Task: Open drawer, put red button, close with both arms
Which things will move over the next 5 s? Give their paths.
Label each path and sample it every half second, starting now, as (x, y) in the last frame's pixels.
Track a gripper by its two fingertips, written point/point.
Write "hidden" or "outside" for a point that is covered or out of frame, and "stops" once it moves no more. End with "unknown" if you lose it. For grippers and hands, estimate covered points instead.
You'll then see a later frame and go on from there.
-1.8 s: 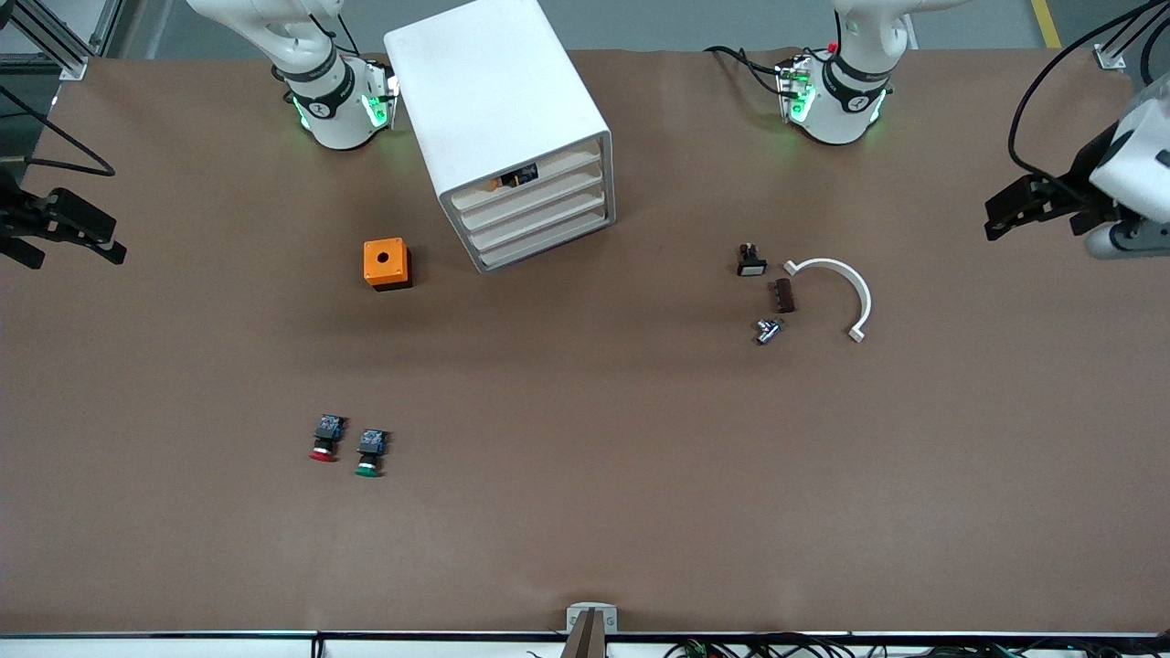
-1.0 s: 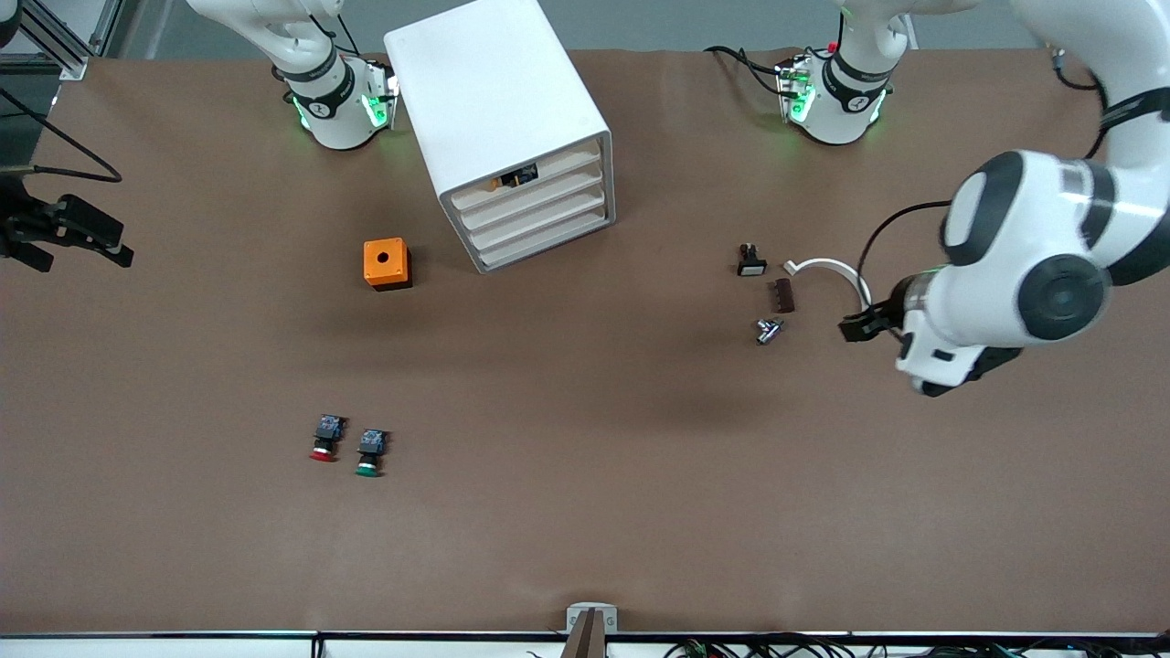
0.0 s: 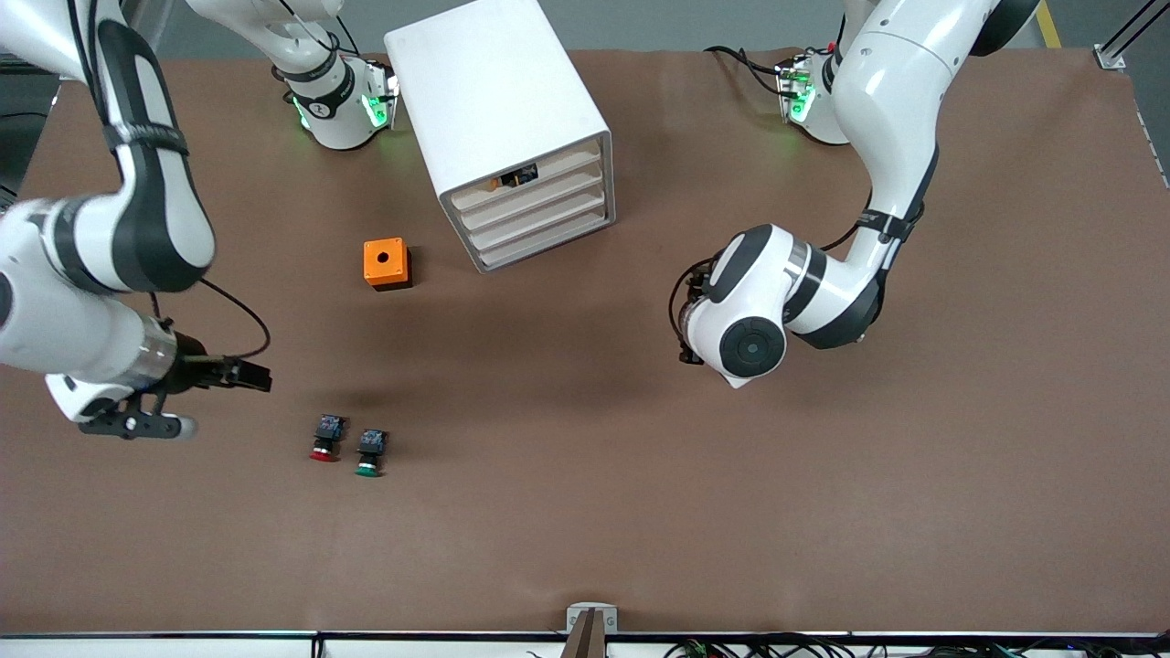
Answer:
red push button: (327, 439) (327, 439) (327, 439) (327, 439) (322, 437) (316, 415) (310, 392) (371, 332) (479, 286) (537, 258) (546, 258)
white drawer: (519, 164) (519, 164) (519, 164) (519, 164) (519, 164) (532, 190) (545, 216) stops
robot's left gripper: (680, 334)/(687, 283) (621, 298)/(613, 254) (573, 270)/(566, 242) (548, 233)/(541, 210) (540, 211)/(535, 196) (536, 205)/(535, 200) (567, 261)/(566, 256) (572, 289)/(568, 265) (604, 331)/(597, 287) (658, 373)/(661, 316) (656, 368)/(679, 317)
robot's right gripper: (211, 384)/(267, 387) (265, 416)/(312, 424) (290, 420)/(334, 431) (303, 420)/(344, 433) (316, 427)/(334, 433) (314, 425)/(332, 431) (305, 377)/(324, 388) (387, 310)/(403, 328) (489, 263)/(502, 282) (554, 239)/(563, 259) (551, 240)/(561, 262)

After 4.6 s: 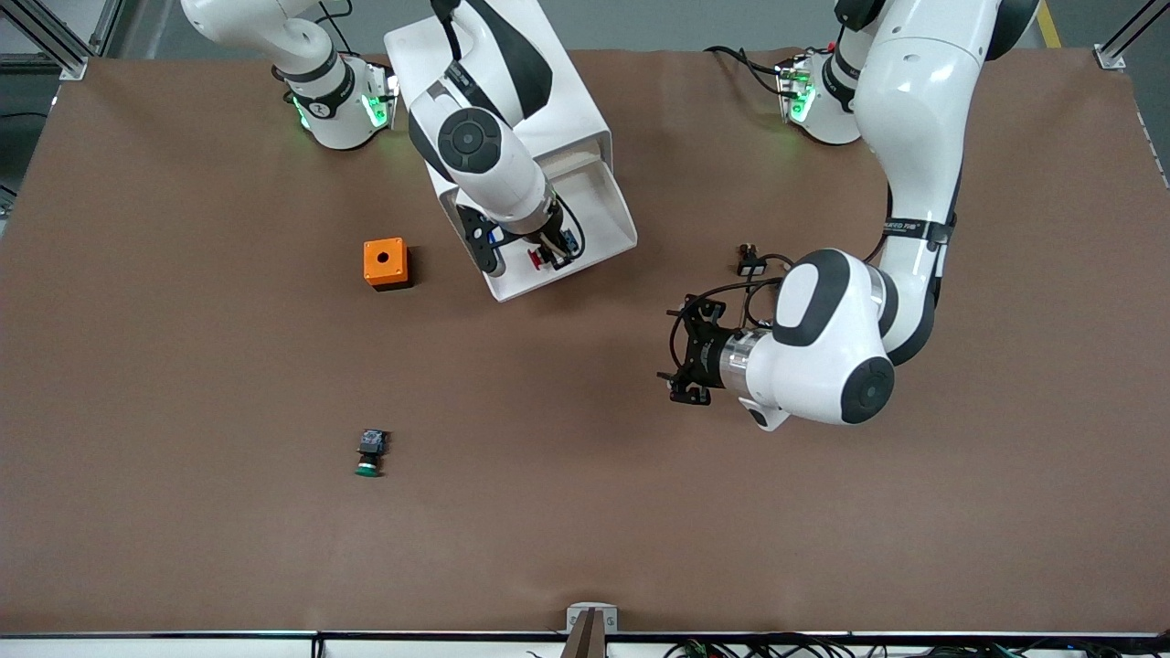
red push button: (548, 252) (545, 260) (547, 260) (547, 260) hidden hidden hidden (519, 201) stops
white drawer: (547, 223) (547, 223) (547, 223) (547, 223) (540, 209) (529, 185) (519, 164) stops
robot's left gripper: (661, 372)/(669, 316) (653, 372)/(680, 324) (624, 366)/(666, 333) (567, 323)/(613, 302) (537, 284)/(582, 263) (513, 238)/(557, 218) (514, 241)/(557, 219) (655, 366)/(699, 327) (815, 386)/(867, 343) (944, 336)/(1006, 298) (1032, 252)/(1104, 233)
robot's right gripper: (557, 237)/(566, 256) (547, 239)/(561, 268) (502, 264)/(524, 309) (331, 314)/(371, 354) (183, 345)/(235, 366) (75, 314)/(140, 319) (49, 294)/(122, 295) (47, 293)/(119, 294) (94, 318)/(163, 317) (102, 326)/(171, 324) (40, 275)/(114, 274)

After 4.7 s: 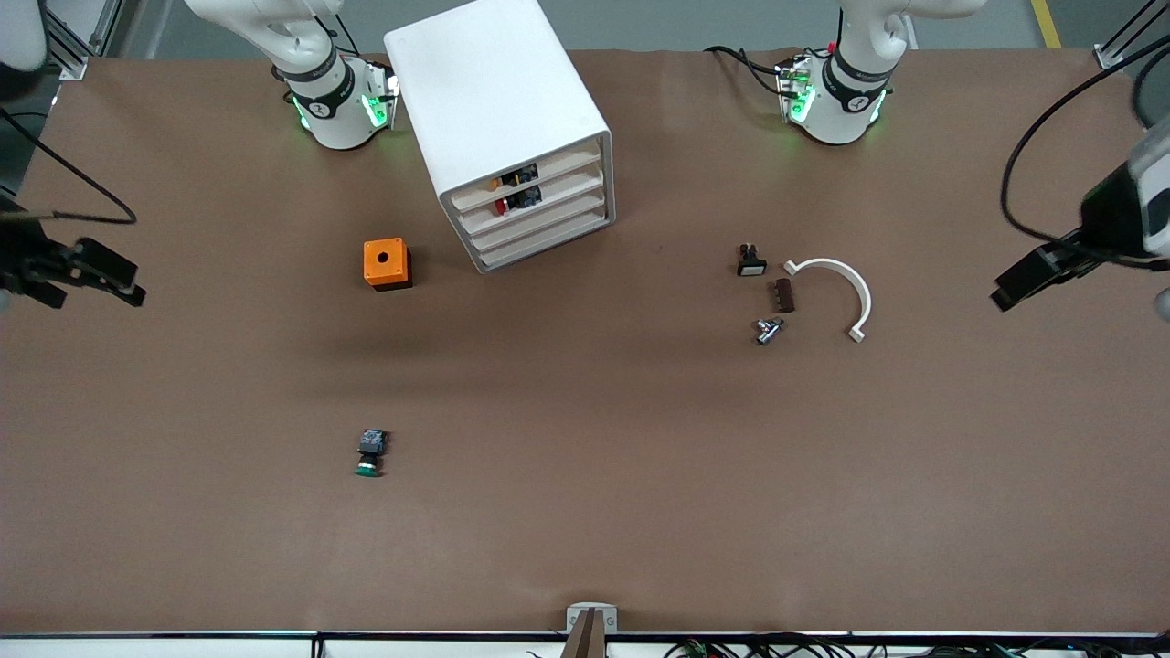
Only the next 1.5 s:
robot's left gripper: (1002, 301)/(1070, 271) (1021, 222)/(1095, 206) (1010, 199)/(1085, 185) (1004, 200)/(1081, 185)
robot's right gripper: (64, 300)/(138, 299) (44, 273)/(117, 273) (42, 259)/(115, 257) (31, 254)/(106, 251)

